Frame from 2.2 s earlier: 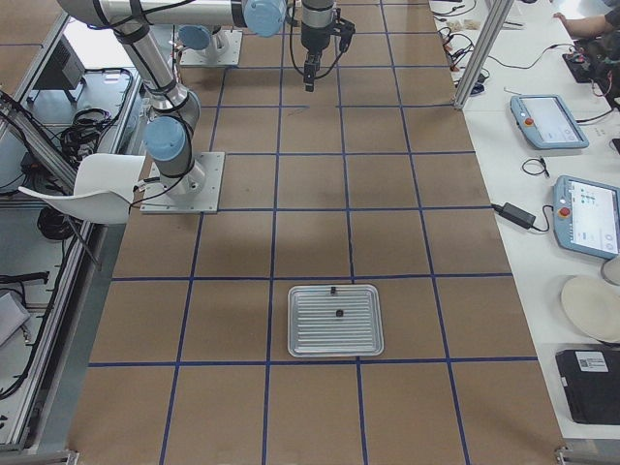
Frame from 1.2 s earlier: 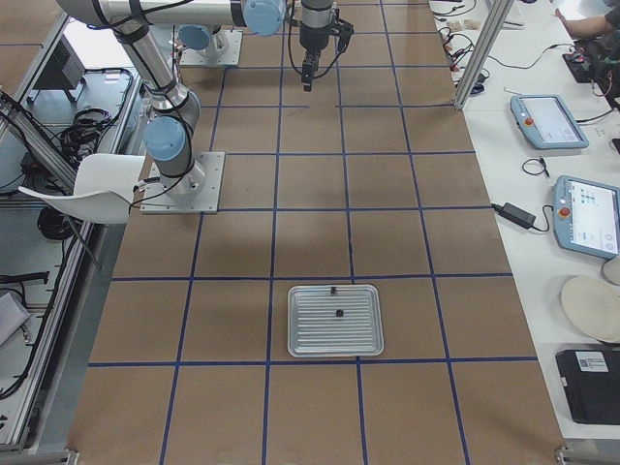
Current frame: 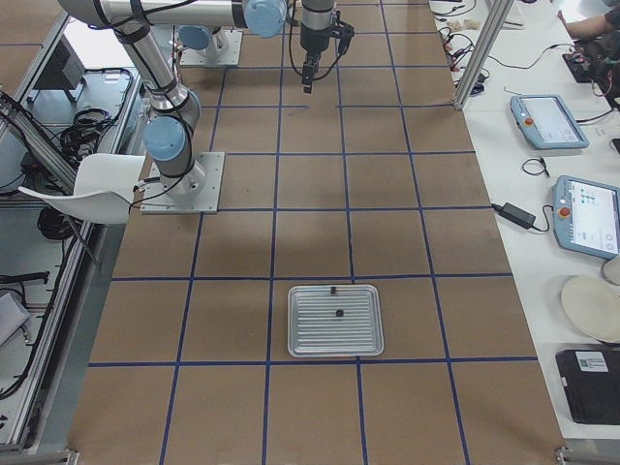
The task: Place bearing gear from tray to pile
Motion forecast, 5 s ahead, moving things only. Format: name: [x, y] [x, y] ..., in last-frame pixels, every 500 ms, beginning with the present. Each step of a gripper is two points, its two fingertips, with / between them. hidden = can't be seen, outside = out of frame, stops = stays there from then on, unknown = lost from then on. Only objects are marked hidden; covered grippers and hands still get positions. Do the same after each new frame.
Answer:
robot's right gripper: [314, 73]/[308, 92] [320, 84]/[312, 104] [321, 124]/[313, 147] [320, 179]/[316, 207] [327, 238]/[325, 269] [339, 272]/[337, 303] [341, 289]/[340, 318] [345, 300]/[343, 326] [345, 303]/[341, 325] [343, 305]/[340, 324] [341, 311]/[339, 320]

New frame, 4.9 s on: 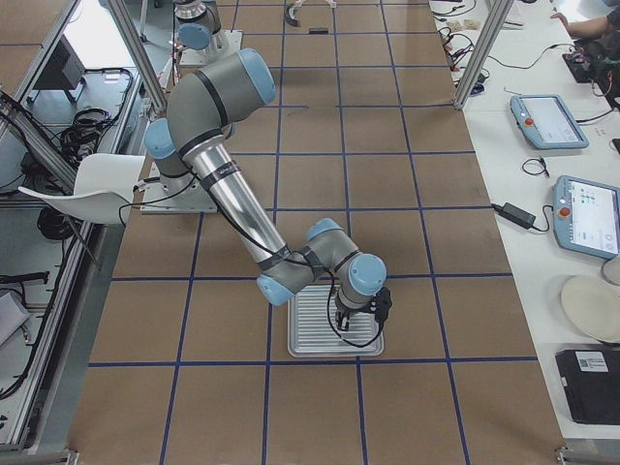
small black bearing gear: [339, 313] [350, 272] [362, 230] [370, 200] hidden hidden hidden hidden hidden hidden hidden
robot's left gripper: outside outside outside outside outside outside outside outside outside/[326, 8] [322, 26]/[324, 39] [318, 61]/[320, 75]
robot's right gripper: [341, 311]/[340, 320] [339, 310]/[338, 318] [354, 256]/[353, 263] [373, 174]/[373, 181] [366, 111]/[365, 116] [347, 87]/[347, 91] [331, 84]/[330, 88] [319, 89]/[318, 93] [328, 83]/[328, 95] [356, 93]/[358, 112] [368, 138]/[376, 160]

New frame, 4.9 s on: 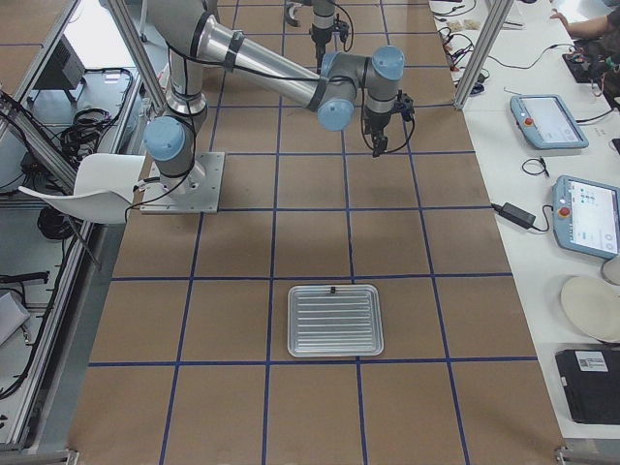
robot's left gripper: [318, 57]/[319, 71] [318, 79]/[318, 93] [315, 85]/[315, 100] [317, 87]/[319, 102] [318, 92]/[319, 101] [321, 92]/[321, 97] [328, 72]/[330, 77] [332, 40]/[334, 44] [327, 21]/[327, 25] [322, 16]/[322, 19] [323, 17]/[322, 23]
robot's right gripper: [368, 131]/[375, 152] [361, 183]/[378, 205] [343, 226]/[368, 243] [325, 264]/[354, 275] [323, 281]/[353, 286] [324, 288]/[350, 293] [323, 288]/[347, 292] [325, 292]/[340, 295] [330, 296]/[334, 297] [342, 268]/[346, 270] [359, 187]/[363, 190]

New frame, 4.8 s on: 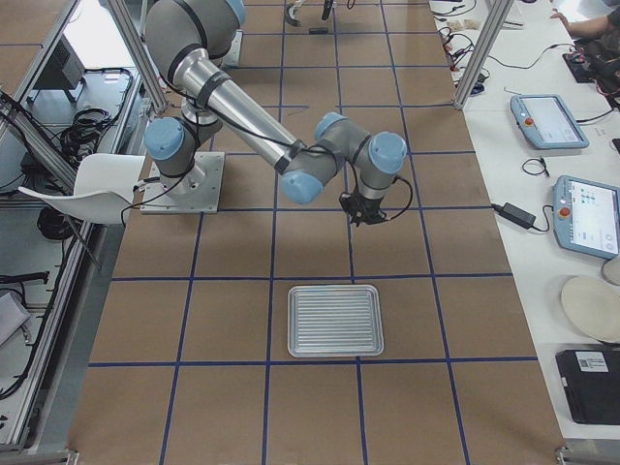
robot's left gripper: [322, 19]/[321, 22] [325, 11]/[323, 21] [325, 2]/[324, 12] outside/[324, 9] [324, 11]/[327, 23] [323, 19]/[327, 31] [326, 39]/[331, 52] [327, 72]/[332, 86] [324, 82]/[327, 95] [323, 84]/[326, 98] [323, 89]/[325, 96]
robot's right gripper: [354, 221]/[358, 223] [360, 144]/[362, 146] [343, 103]/[345, 106] [326, 94]/[328, 96] [321, 86]/[323, 89] [321, 80]/[328, 93] [339, 88]/[345, 107] [348, 99]/[347, 121] [340, 91]/[337, 112] [344, 81]/[339, 101] [334, 79]/[330, 100]

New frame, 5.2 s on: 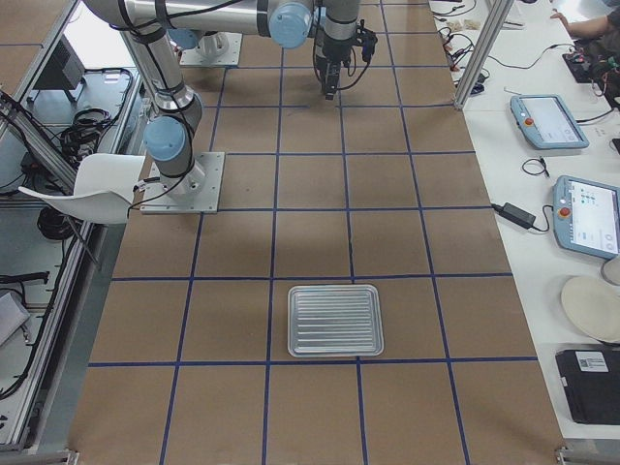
robot's left gripper: [324, 90]/[325, 94] [330, 69]/[331, 73] [331, 36]/[332, 40] [326, 19]/[326, 23] [323, 15]/[323, 18] [323, 12]/[322, 17] outside/[322, 8] outside outside outside outside

